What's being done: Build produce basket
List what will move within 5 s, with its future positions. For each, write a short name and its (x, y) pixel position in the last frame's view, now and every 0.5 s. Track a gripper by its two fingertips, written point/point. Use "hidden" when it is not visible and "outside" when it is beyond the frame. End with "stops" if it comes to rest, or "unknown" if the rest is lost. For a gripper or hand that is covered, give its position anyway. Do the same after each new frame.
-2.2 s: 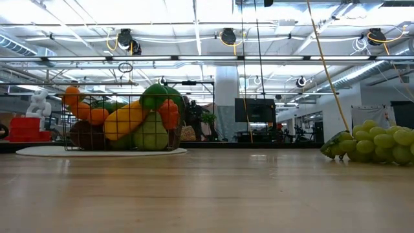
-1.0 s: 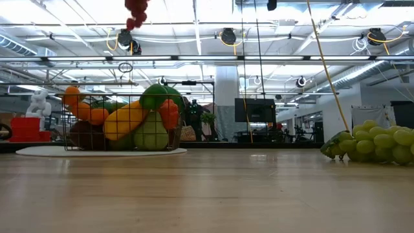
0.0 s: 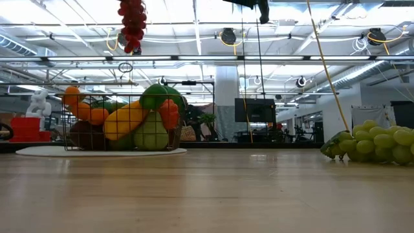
red grape bunch: (133, 25) (119, 60) (113, 79) (102, 86) (100, 93) (104, 97) (109, 100) stops
robot's left gripper: (131, 2)/(131, 2) (121, 39)/(121, 39) (112, 61)/(111, 61) (95, 62)/(95, 62) (106, 81)/(105, 82) (129, 79)/(127, 82) (130, 53)/(137, 49) (134, 39)/(139, 30) (137, 30)/(141, 20) (121, 10)/outside (125, 13)/outside
robot's right gripper: outside (226, 3)/(226, 3) (225, 2)/(225, 2) (224, 2)/(224, 2) outside outside outside (243, 11)/(243, 11) (309, 56)/(311, 58) (342, 98)/(345, 104) (342, 121)/(337, 130)

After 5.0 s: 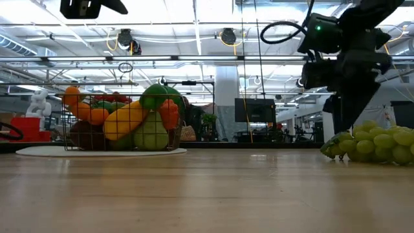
green grape bunch: (376, 144) (377, 144) (378, 144) (380, 144) (382, 144) (382, 144) (384, 144) (341, 109) (298, 75) (269, 14) hidden
robot's left gripper: (125, 13)/outside (131, 12)/outside (138, 17)/(144, 1) (137, 17)/(144, 1) (139, 18)/(145, 2) (145, 21)/(152, 6) (145, 21)/(151, 6) (145, 21)/(151, 6) (145, 21)/(151, 6) (161, 1)/outside outside
robot's right gripper: (342, 121)/(337, 130) (341, 132)/(334, 139) (342, 134)/(333, 140) (351, 121)/(343, 134) (341, 114)/(338, 128) (339, 137)/(346, 148) (348, 144)/(350, 147) (335, 134)/(335, 134) (286, 60)/(286, 61) outside outside

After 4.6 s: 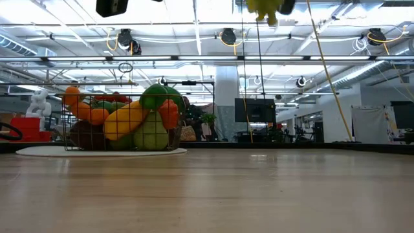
green grape bunch: (264, 0) hidden hidden hidden hidden hidden hidden (224, 10) (201, 21) (191, 23) (155, 47)
robot's right gripper: outside outside outside outside outside outside outside outside (204, 1)/(204, 2) (194, 5)/(194, 5) (161, 27)/(161, 27)

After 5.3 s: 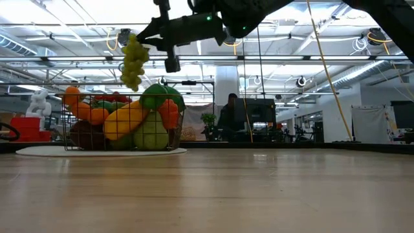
green grape bunch: (134, 62) (141, 77) (145, 89) (146, 95) stops
robot's left gripper: outside outside (119, 5)/(123, 2) (123, 6)/(125, 1) outside outside outside outside (158, 22)/(158, 21) (160, 26)/(161, 26) (160, 26)/(161, 26)
robot's right gripper: (142, 39)/(142, 39) (151, 60)/(153, 63) (160, 51)/(166, 65) (164, 25)/(168, 40) outside outside outside outside outside (303, 18)/(303, 18) (309, 28)/(309, 28)

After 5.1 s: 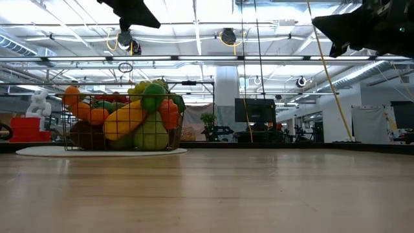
robot's left gripper: (160, 26)/(160, 25) (161, 31)/(161, 31) (160, 30)/(160, 29) (160, 31)/(160, 31) (148, 46)/(148, 46) (118, 61)/(118, 61) (98, 72)/(98, 72) (92, 76)/(92, 76) (89, 70)/(89, 70) (87, 47)/(87, 47) (92, 51)/(92, 51)
robot's right gripper: (311, 25)/(311, 25) (318, 29)/(318, 29) (321, 49)/(321, 49) (322, 68)/(322, 68) (318, 61)/(318, 61) stops

